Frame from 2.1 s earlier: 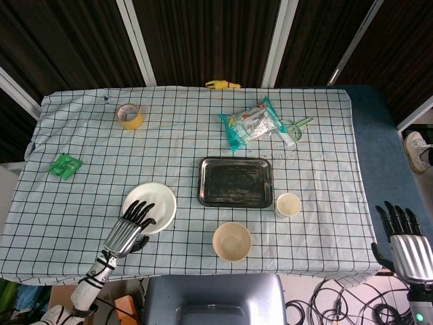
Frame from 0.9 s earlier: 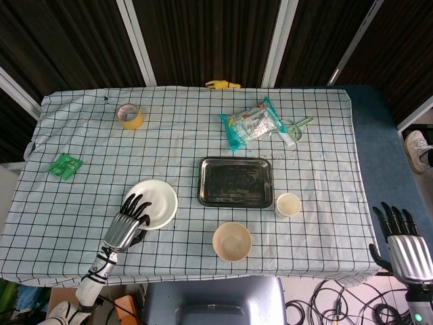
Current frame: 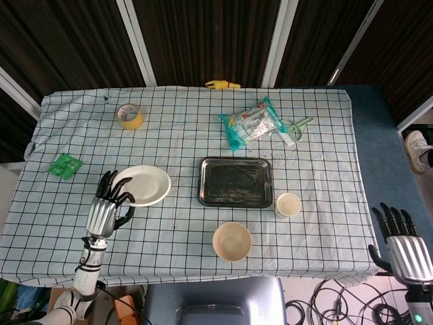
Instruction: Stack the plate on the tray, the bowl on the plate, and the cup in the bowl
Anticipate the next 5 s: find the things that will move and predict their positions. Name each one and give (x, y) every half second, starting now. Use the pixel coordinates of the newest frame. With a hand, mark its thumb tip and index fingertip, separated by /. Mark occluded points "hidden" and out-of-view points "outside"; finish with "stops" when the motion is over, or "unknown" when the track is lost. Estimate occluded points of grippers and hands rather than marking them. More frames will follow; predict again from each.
white plate: (142, 186) (166, 169) (206, 165) (214, 173) (220, 181) (222, 184) stops
left robot hand: (133, 207)/(134, 202) (156, 190)/(157, 186) (194, 180)/(197, 176) (206, 188)/(208, 184) (214, 198)/(220, 189) (217, 203)/(226, 173) (216, 214)/(228, 178) (195, 210)/(209, 175) (135, 214)/(140, 177) (101, 217)/(99, 180) (89, 216)/(84, 179)
right robot hand: (370, 245)/(372, 208) (374, 244)/(378, 206) (384, 241)/(390, 202) (390, 240)/(398, 202) (392, 241)/(401, 202) (394, 240)/(405, 202) (395, 243)/(406, 203) (391, 245)/(400, 206) (345, 227)/(342, 192) (277, 211)/(264, 187) (232, 214)/(216, 200)

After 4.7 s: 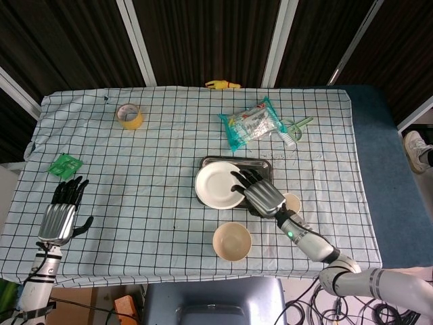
beige bowl: (232, 242) (232, 242) (231, 239) (231, 238) (230, 241) (229, 242) (229, 242) (229, 242) (228, 240) (223, 237) (212, 222)
right robot hand: (249, 209)/(231, 190) (221, 217)/(206, 207) (219, 219)/(207, 214) (225, 213)/(215, 208) (226, 210)/(216, 204) (231, 222)/(218, 210) (239, 248)/(220, 233) (246, 259)/(229, 246) (239, 257)/(229, 248) (235, 252)/(226, 244) (225, 234)/(218, 226)

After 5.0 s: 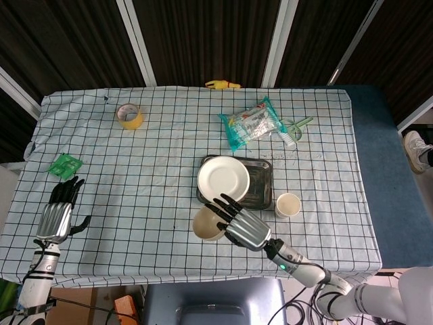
beige bowl: (212, 222) (207, 185) (216, 165) (216, 171) (219, 173) (221, 174) stops
left robot hand: (90, 216)/(85, 179) (83, 216)/(76, 179) (80, 217)/(72, 181) (81, 218)/(74, 182) (83, 218)/(76, 182) (84, 218)/(78, 183) (84, 218)/(78, 182) (75, 223)/(70, 187) (71, 230)/(65, 194) stops
right robot hand: (225, 234)/(218, 226) (219, 199)/(212, 191) (224, 177)/(218, 169) (224, 183)/(218, 175) (228, 186)/(222, 177) (231, 193)/(223, 180) (241, 207)/(231, 192) (273, 219)/(264, 203) (294, 221)/(285, 206) (295, 220)/(288, 205) (292, 216)/(286, 204)

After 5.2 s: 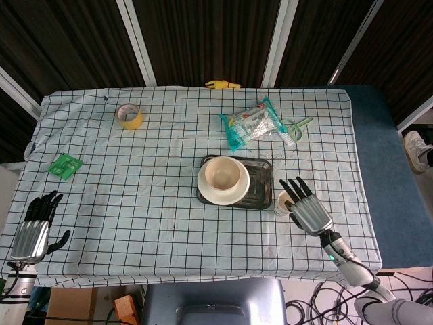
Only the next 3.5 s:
white paper cup: (287, 203) (282, 193) (260, 172) (235, 163) (226, 168) (224, 172) stops
left robot hand: (69, 230)/(63, 194) (69, 230)/(62, 194) (66, 230)/(59, 194) (63, 230)/(55, 194) (64, 230)/(57, 194) (66, 230)/(59, 194) (67, 230)/(59, 194) (61, 233)/(54, 197)
right robot hand: (291, 215)/(286, 204) (286, 205)/(282, 194) (263, 184)/(260, 173) (238, 175)/(234, 163) (229, 179)/(225, 167) (228, 182)/(223, 170) (229, 183)/(223, 170) (240, 190)/(228, 166)

